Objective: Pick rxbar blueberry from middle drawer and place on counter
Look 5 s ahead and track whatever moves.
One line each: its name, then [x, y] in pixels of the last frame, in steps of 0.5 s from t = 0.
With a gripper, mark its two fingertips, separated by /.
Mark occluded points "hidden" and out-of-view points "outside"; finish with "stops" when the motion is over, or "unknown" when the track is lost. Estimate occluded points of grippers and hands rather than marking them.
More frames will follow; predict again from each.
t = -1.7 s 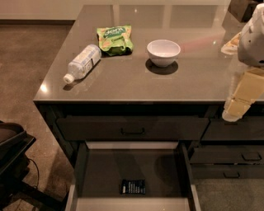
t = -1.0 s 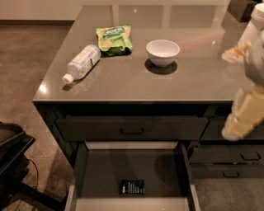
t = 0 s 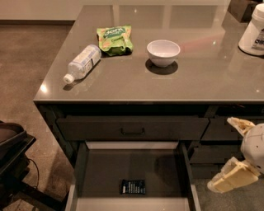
robot gripper: [228, 120]/[210, 188] [217, 137]/[197, 196] [207, 154]/[184, 205] [197, 165]/[172, 209] [188, 163]/[162, 206] [179, 161]/[153, 203] [174, 163]/[148, 203] [172, 166]/[144, 206] [162, 166]/[134, 204] [153, 165]/[127, 202] [152, 163]/[127, 200]

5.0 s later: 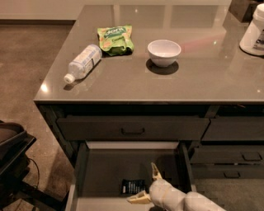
robot gripper: [152, 163]/[127, 200] [150, 164]/[127, 201] [148, 164]/[125, 203] [144, 165]/[124, 204] [141, 165]/[122, 204] [138, 165]/[121, 205] [136, 168]/[121, 208] [134, 170]/[121, 206] [132, 171]/[122, 195] [131, 173]/[123, 191] [129, 175]/[125, 188]

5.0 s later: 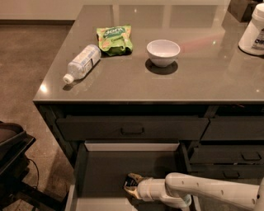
blue RXBAR snack bar: [135, 186] [135, 186] [138, 189] [143, 187] [146, 185] [147, 184] [146, 164] [145, 147] [143, 138] [140, 121] [137, 96]
robot gripper: [129, 175]/[125, 188] [129, 175]/[125, 188] [130, 177]/[127, 188] [136, 176]/[135, 183] [142, 176]/[142, 180] [144, 174]/[143, 178] [143, 153]/[143, 157] [142, 135]/[142, 139] [139, 127]/[139, 131] [135, 110]/[135, 114] [129, 84]/[129, 89]

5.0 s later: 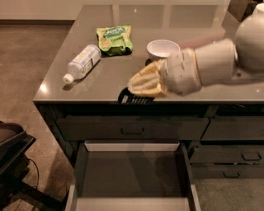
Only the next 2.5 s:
blue RXBAR snack bar: [137, 96] [128, 82] [120, 68] [120, 69] [113, 81] [106, 93]
robot gripper: [129, 84]/[129, 89] [121, 70]/[121, 75] [113, 56]/[113, 61] [112, 56]/[113, 60] [111, 54]/[114, 66] [111, 52]/[115, 72]

